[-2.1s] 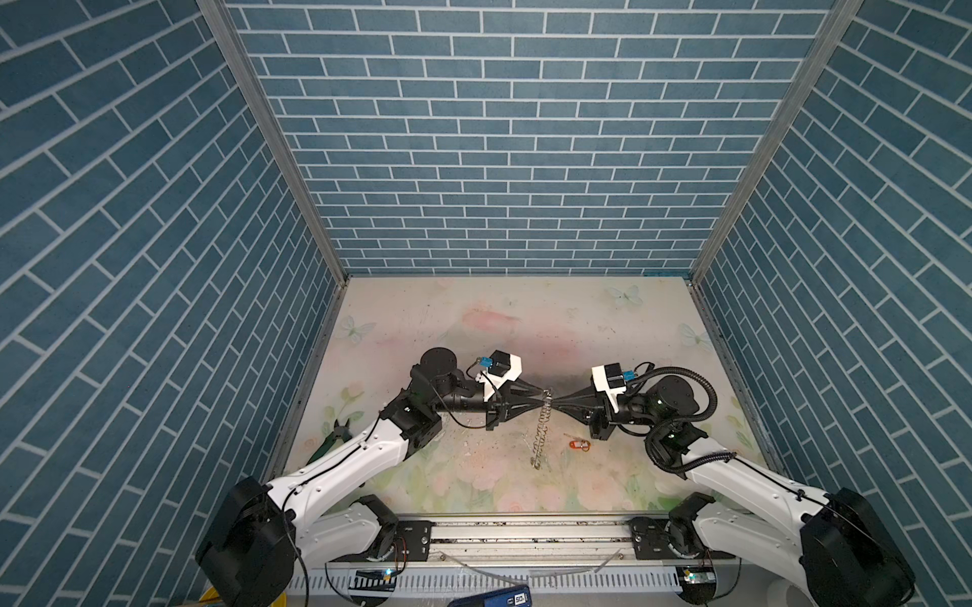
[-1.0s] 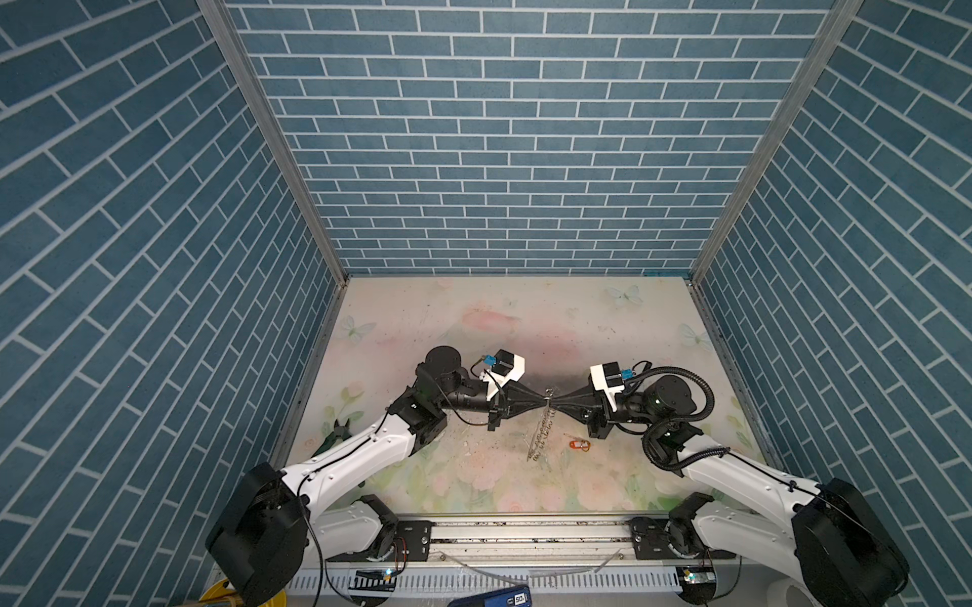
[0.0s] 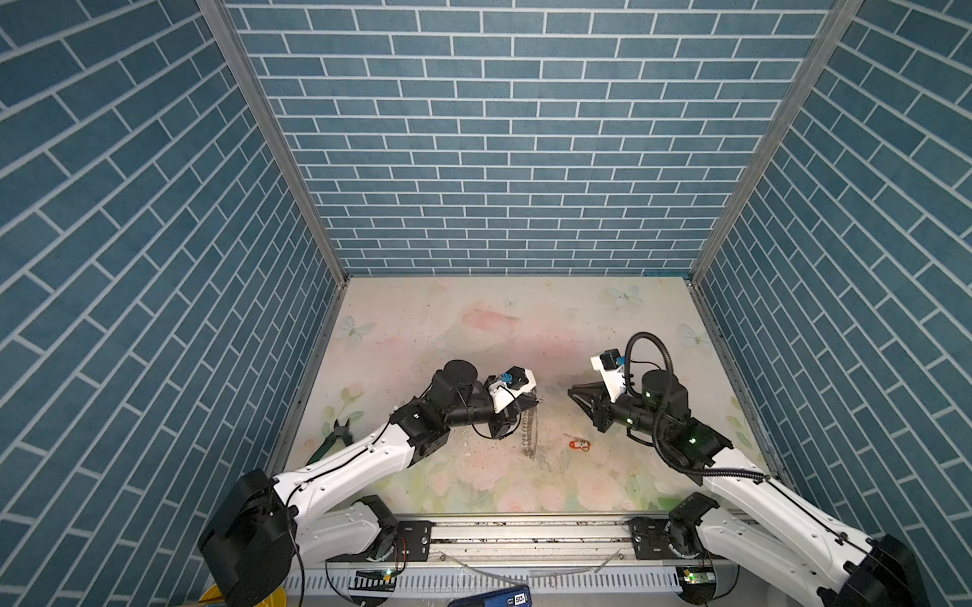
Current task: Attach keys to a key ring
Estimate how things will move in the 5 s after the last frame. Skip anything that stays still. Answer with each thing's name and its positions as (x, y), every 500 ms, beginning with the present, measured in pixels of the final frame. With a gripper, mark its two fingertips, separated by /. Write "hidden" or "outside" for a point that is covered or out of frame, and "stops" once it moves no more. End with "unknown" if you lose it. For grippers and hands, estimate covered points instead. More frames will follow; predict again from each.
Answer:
key with red tag: (579, 445) (579, 445) (579, 445) hidden (577, 439) hidden hidden hidden hidden (547, 413) (546, 415)
robot's right gripper: (569, 391)/(573, 388) (586, 432)/(594, 432) (581, 443)/(593, 444) (582, 446)/(594, 447) (583, 433)/(594, 435) (585, 435)/(593, 437) (590, 441)/(592, 441) (588, 434)/(588, 434) (577, 409)/(577, 409) (559, 401)/(559, 401) (553, 410)/(553, 409)

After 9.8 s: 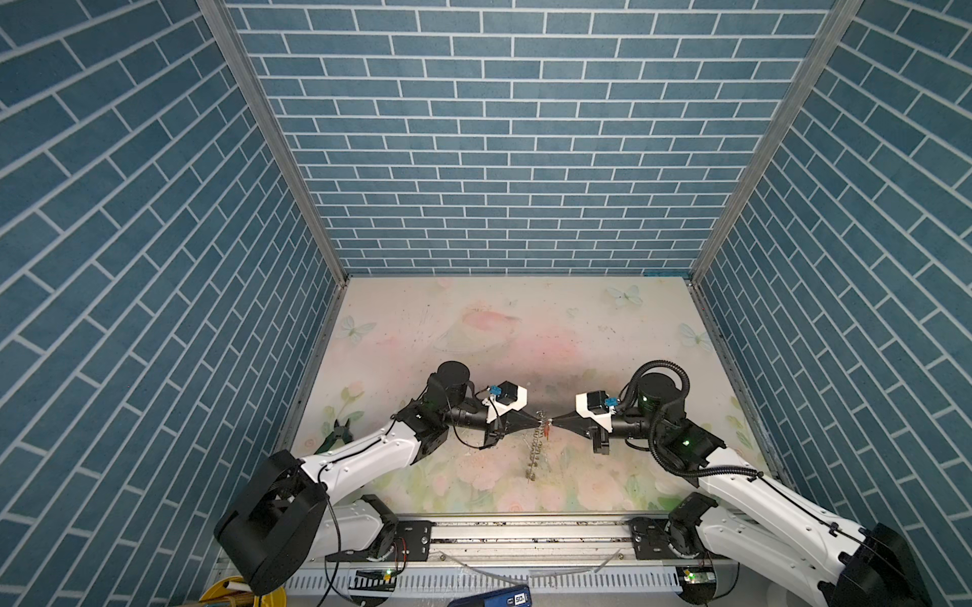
robot's right gripper: (552, 422)/(552, 422) (553, 418)/(553, 417) (555, 418)/(555, 417) (552, 424)/(552, 424) (550, 427)/(549, 426) (548, 426)/(548, 426) (544, 424)/(543, 422) (543, 423)/(543, 419) (545, 416)/(545, 409) (544, 411)/(545, 403) (544, 410)/(545, 399)

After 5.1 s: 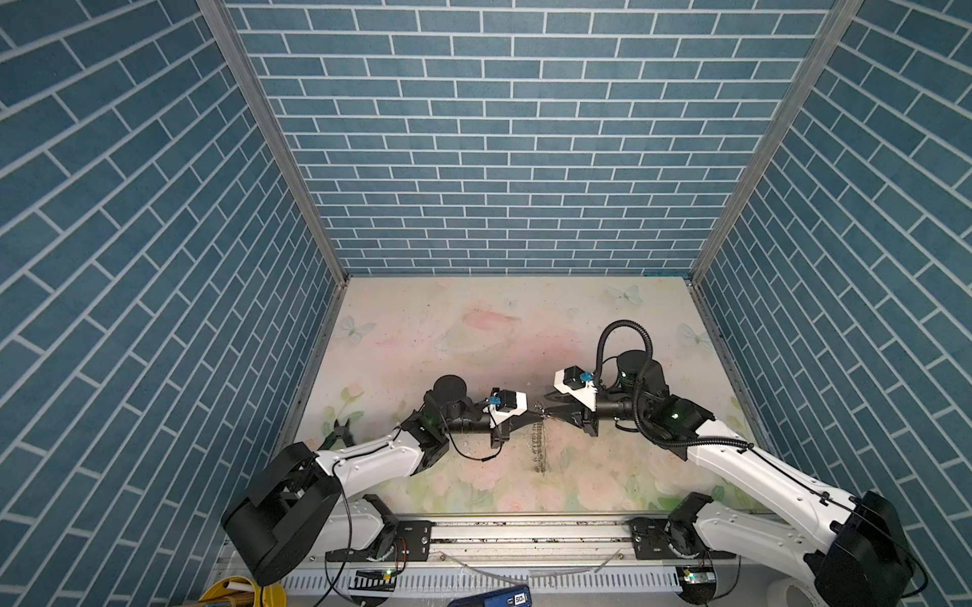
robot's right gripper: (544, 409)/(546, 398) (542, 411)/(544, 399) (548, 404)/(551, 390) (552, 403)/(556, 389) (549, 414)/(551, 403) (547, 414)/(547, 409) (544, 415)/(545, 412) (542, 420)/(542, 416) (543, 423)/(544, 419) stops

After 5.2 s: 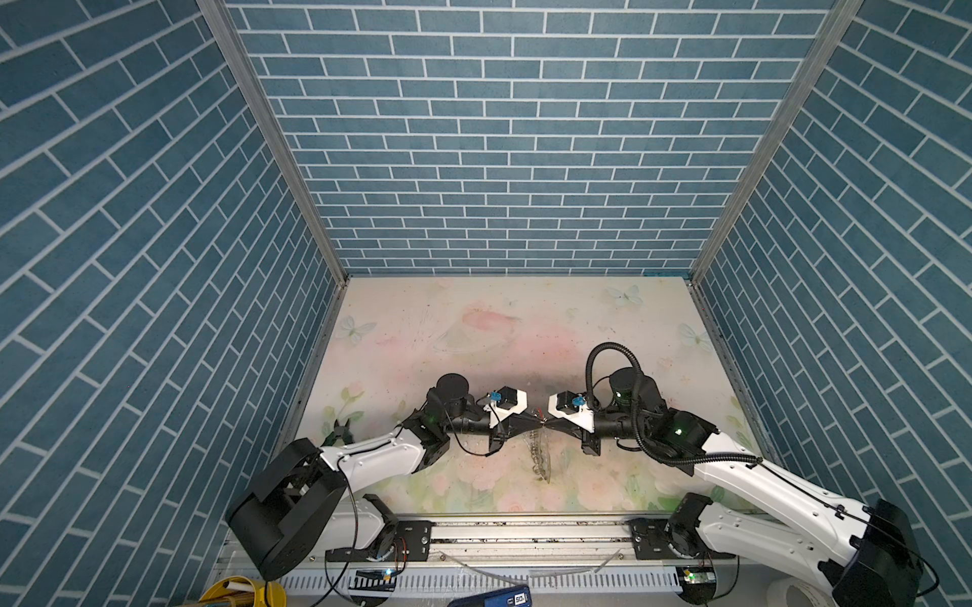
robot's left gripper: (541, 422)/(542, 425) (538, 399)/(541, 408) (536, 406)/(544, 417) (541, 404)/(547, 411) (540, 406)/(544, 410) (538, 407)/(544, 415) (540, 408)/(543, 412) (540, 405)/(542, 408) stops

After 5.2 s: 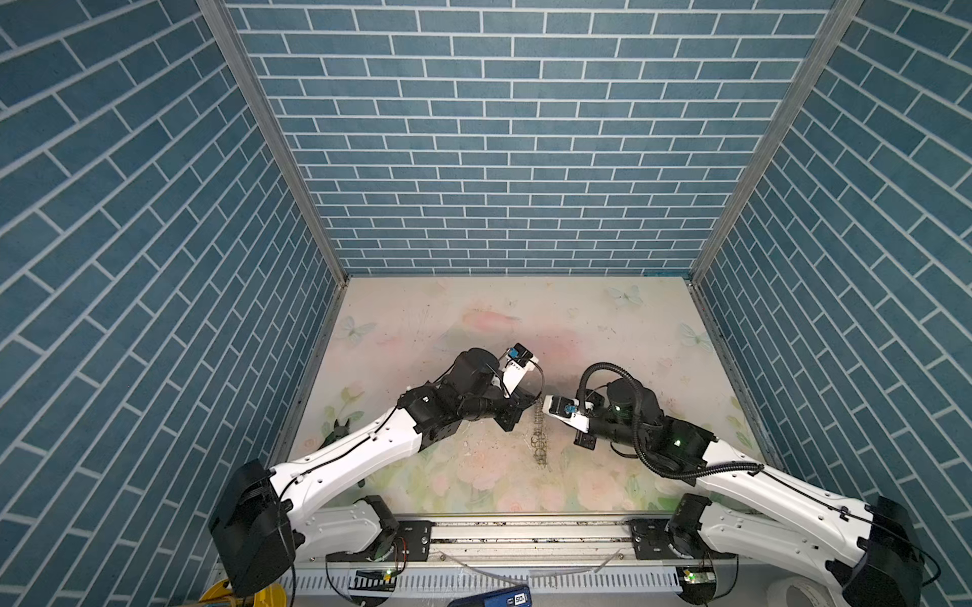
metal plate with key rings: (539, 429) (538, 431) (536, 432) (537, 432) (539, 429) (529, 420) stops
key with red tag: hidden hidden hidden hidden (535, 392) (509, 387) (496, 385) stops
robot's left gripper: (536, 400)/(536, 400) (537, 402)/(542, 407) (541, 405)/(546, 411) (541, 406)/(543, 408) (539, 409)/(541, 413) (510, 391)/(518, 397) (461, 383)/(474, 383) (443, 393)/(459, 392) stops
robot's right gripper: (547, 410)/(547, 409) (547, 410)/(547, 410) (545, 414)/(545, 413) (544, 414)/(544, 414) (543, 413)/(544, 412) (548, 404)/(549, 404) (547, 390)/(554, 385) (520, 389)/(525, 386) (509, 391)/(513, 389) stops

